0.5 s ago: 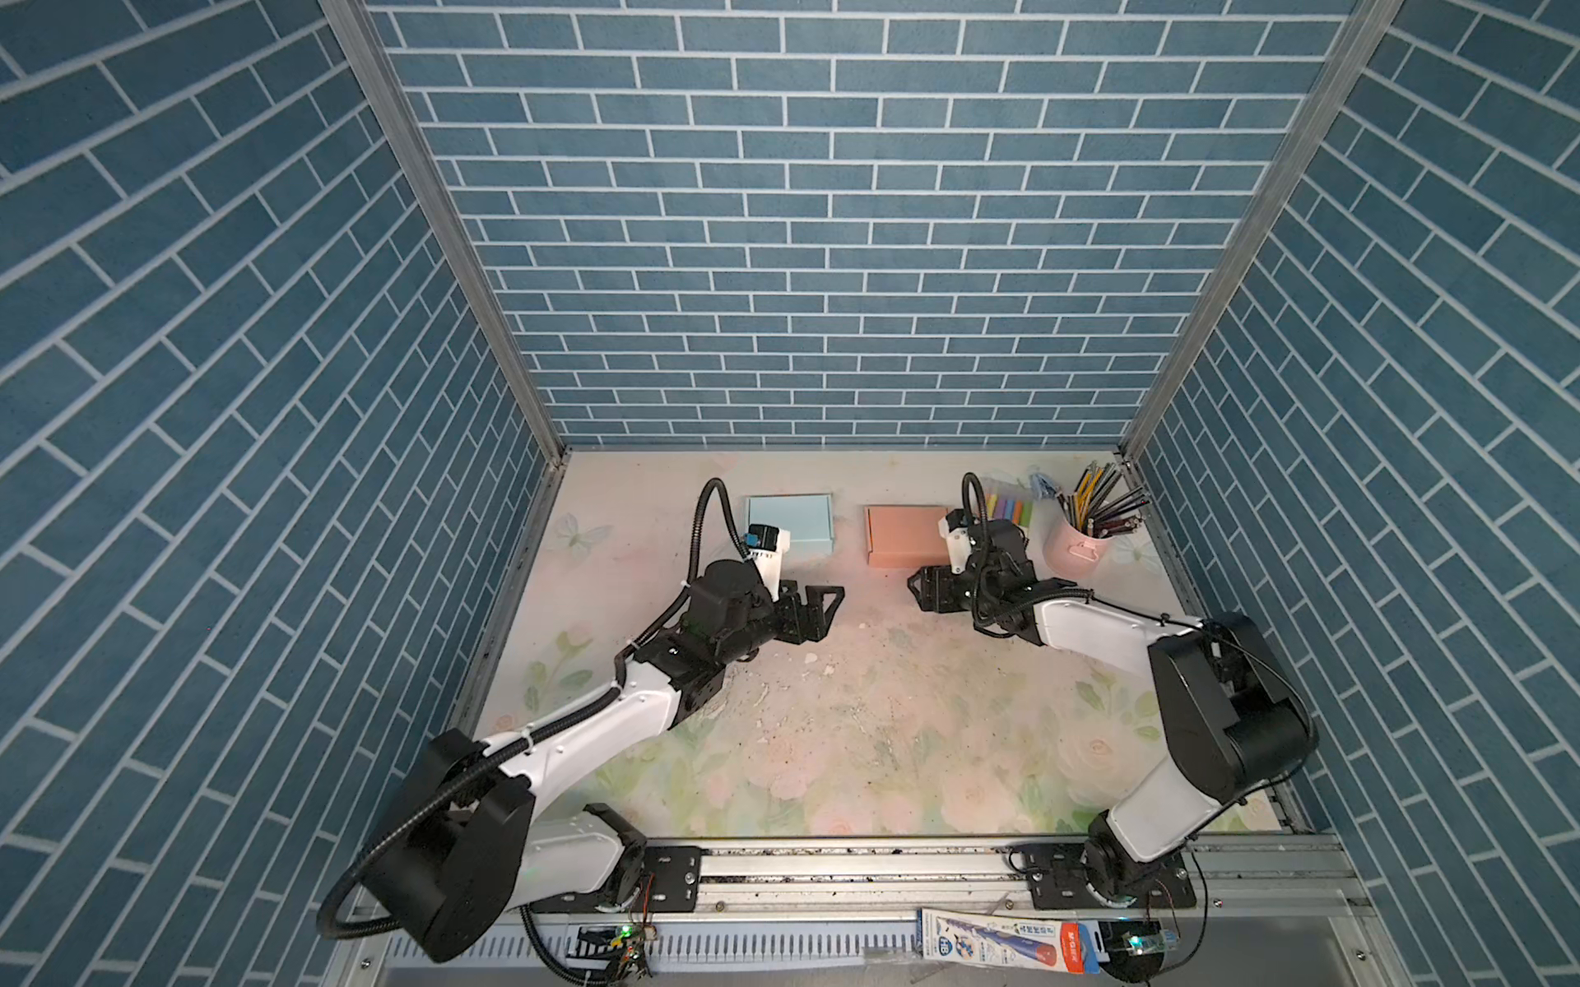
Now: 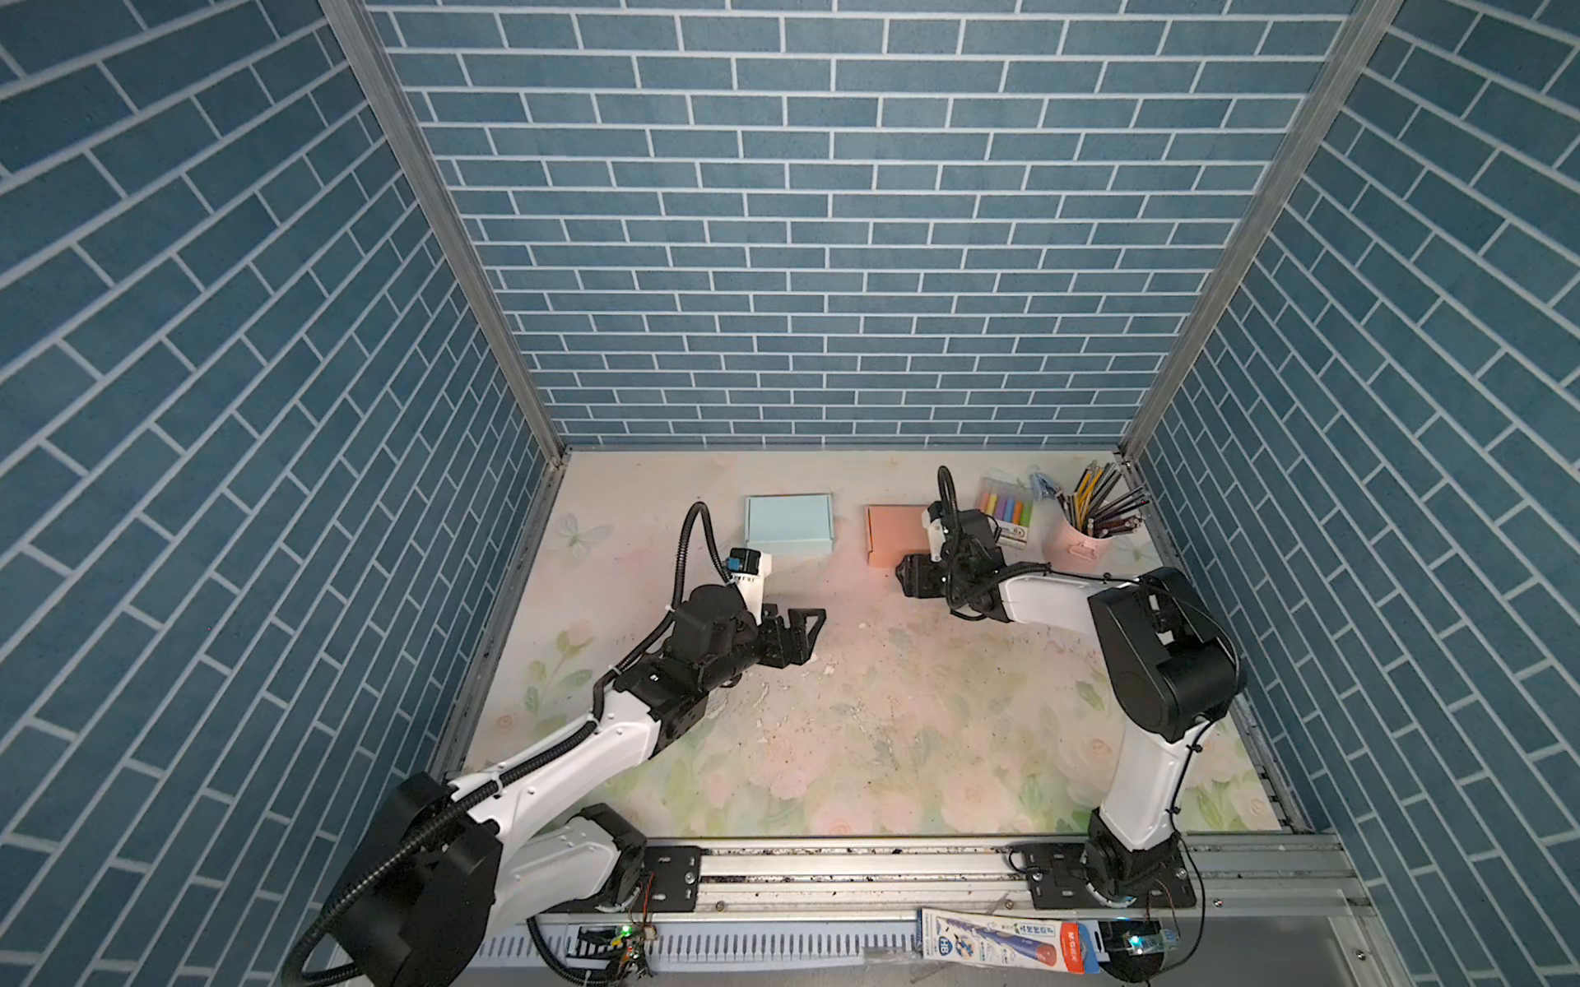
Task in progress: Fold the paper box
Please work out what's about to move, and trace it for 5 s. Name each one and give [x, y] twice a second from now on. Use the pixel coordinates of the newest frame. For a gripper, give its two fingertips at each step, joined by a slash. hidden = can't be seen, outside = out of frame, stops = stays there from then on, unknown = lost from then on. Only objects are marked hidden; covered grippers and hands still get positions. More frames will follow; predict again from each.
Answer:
robot's left gripper: [778, 608]/[823, 614] [769, 611]/[814, 617] [751, 612]/[797, 616] [744, 623]/[790, 626] [722, 626]/[771, 625] [673, 619]/[728, 611] [634, 598]/[694, 590] [602, 605]/[659, 593] [608, 589]/[665, 581] stops
robot's right gripper: [896, 571]/[928, 570] [891, 561]/[922, 561] [889, 557]/[920, 558] [879, 550]/[908, 552] [889, 555]/[922, 556] [950, 570]/[1002, 567] [1060, 588]/[1122, 605] [1061, 597]/[1126, 609] [1073, 587]/[1137, 602] [1070, 583]/[1132, 597] [1067, 574]/[1129, 588]

